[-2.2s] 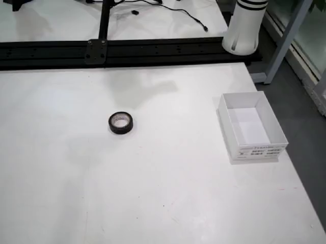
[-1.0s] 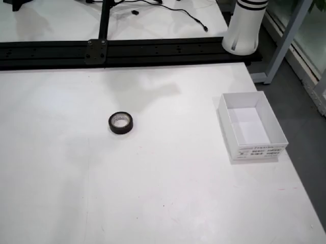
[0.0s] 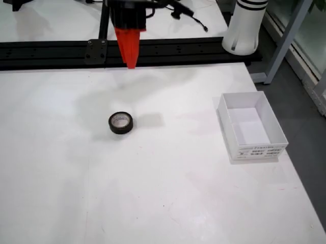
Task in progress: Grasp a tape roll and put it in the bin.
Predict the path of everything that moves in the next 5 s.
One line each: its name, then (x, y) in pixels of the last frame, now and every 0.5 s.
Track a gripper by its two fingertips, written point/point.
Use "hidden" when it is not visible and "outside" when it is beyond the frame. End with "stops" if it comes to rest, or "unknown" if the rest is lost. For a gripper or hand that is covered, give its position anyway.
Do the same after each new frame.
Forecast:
black tape roll: (121, 123) (121, 123) (121, 123) (121, 123) (121, 123) (121, 123) (120, 123) (120, 107) (151, 86) (205, 69) (242, 68)
orange gripper: (127, 63)/(131, 68) (126, 82)/(132, 89) (125, 97)/(132, 105) (124, 109)/(131, 117) (121, 119)/(129, 127) (122, 125)/(128, 132) (124, 129)/(126, 132) (124, 110)/(126, 113) (156, 89)/(160, 91) (212, 70)/(218, 73) (250, 68)/(257, 71)

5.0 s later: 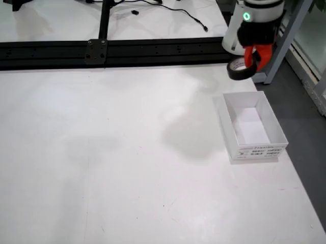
black tape roll: (242, 68) (252, 87) (254, 109) (251, 118) (247, 126) (246, 131) stops
orange gripper: (250, 68)/(257, 71) (258, 87)/(267, 90) (261, 110)/(269, 112) (257, 119)/(265, 122) (244, 121)/(259, 125) (247, 121)/(256, 123) (251, 94)/(254, 94) (236, 49)/(238, 49) (185, 8)/(188, 9) outside outside

